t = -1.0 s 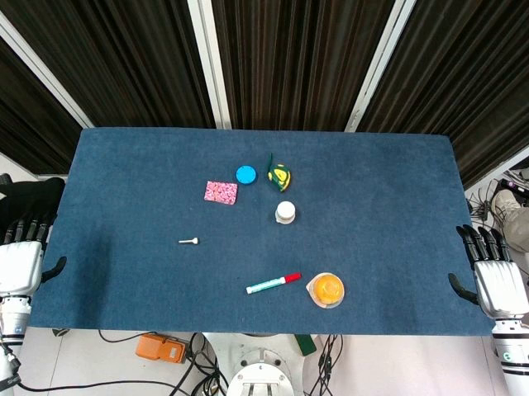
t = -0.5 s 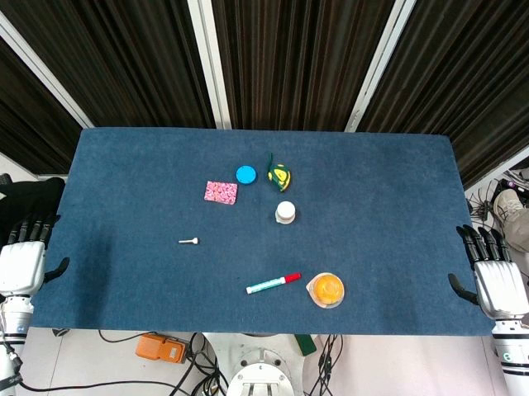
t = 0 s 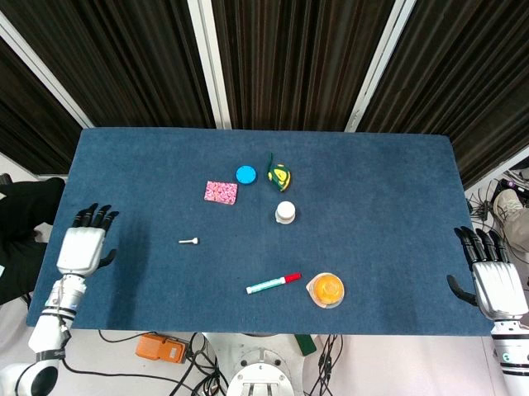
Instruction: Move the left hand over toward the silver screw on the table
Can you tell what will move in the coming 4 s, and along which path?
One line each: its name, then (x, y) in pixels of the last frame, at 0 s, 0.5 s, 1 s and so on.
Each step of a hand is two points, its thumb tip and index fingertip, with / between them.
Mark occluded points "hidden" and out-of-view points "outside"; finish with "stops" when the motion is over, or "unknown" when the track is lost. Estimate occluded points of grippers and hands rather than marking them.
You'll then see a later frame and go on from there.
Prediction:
silver screw: (188, 241) (188, 241) (188, 241) (188, 241) (188, 241) (188, 240) (183, 224) (178, 203) (174, 191)
left robot hand: (115, 250)/(117, 213) (161, 252)/(167, 224) (178, 252)/(183, 227) (185, 251)/(191, 227) (187, 250)/(193, 227) (186, 247)/(191, 231) (182, 229)/(186, 216) (176, 207)/(180, 197) (173, 194)/(176, 186)

